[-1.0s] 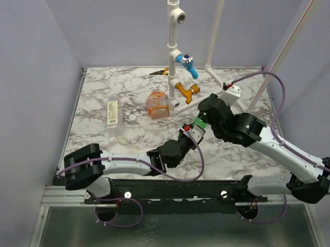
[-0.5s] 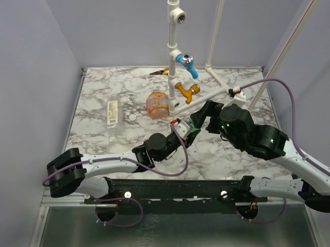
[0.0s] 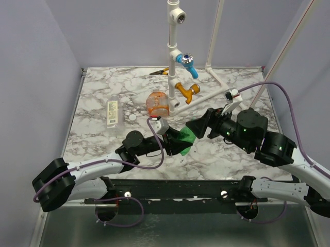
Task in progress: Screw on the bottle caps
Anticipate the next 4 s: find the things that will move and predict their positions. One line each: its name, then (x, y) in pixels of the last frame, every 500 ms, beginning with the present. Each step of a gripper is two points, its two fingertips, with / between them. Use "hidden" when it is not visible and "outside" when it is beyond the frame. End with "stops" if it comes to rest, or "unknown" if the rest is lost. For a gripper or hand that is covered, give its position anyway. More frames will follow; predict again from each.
green plastic bottle: (186, 140) (186, 143) (185, 136) (182, 132) (179, 132) (180, 133) (172, 133) (160, 138) (164, 135)
robot's left gripper: (190, 137)/(192, 143) (190, 140)/(191, 146) (189, 137)/(191, 143) (182, 129)/(188, 134) (178, 129)/(184, 133) (178, 128)/(184, 132) (169, 135)/(176, 138) (158, 140)/(165, 140) (155, 132)/(172, 132)
robot's right gripper: (188, 122)/(200, 118) (187, 123)/(194, 121) (186, 120)/(190, 119) (186, 115)/(191, 116) (186, 116)/(190, 118) (184, 117)/(193, 121) (199, 131)/(214, 139) (190, 134)/(207, 139) (189, 131)/(206, 136)

